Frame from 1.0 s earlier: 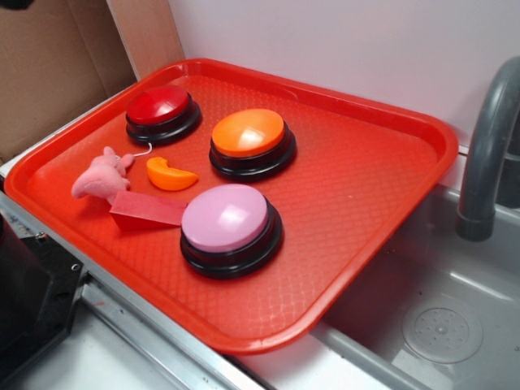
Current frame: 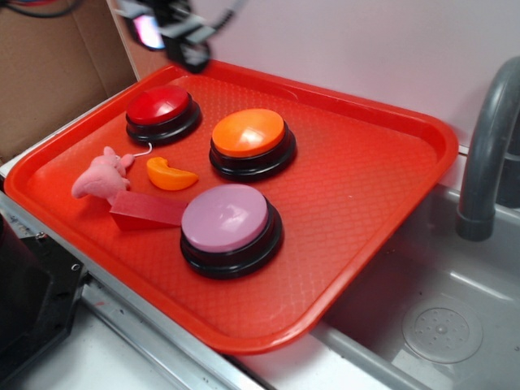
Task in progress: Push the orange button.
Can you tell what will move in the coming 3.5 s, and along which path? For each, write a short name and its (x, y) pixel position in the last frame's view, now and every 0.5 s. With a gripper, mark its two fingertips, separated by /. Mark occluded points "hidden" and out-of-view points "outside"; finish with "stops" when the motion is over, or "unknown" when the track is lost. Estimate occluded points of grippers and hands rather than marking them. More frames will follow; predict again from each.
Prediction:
robot's right gripper: (168, 58)/(202, 75) (239, 100)/(277, 124) (242, 120)/(277, 145) (225, 110)/(257, 137) (179, 58)/(210, 80) (169, 54)/(200, 73) (146, 48)/(178, 67) (124, 42)/(159, 59)

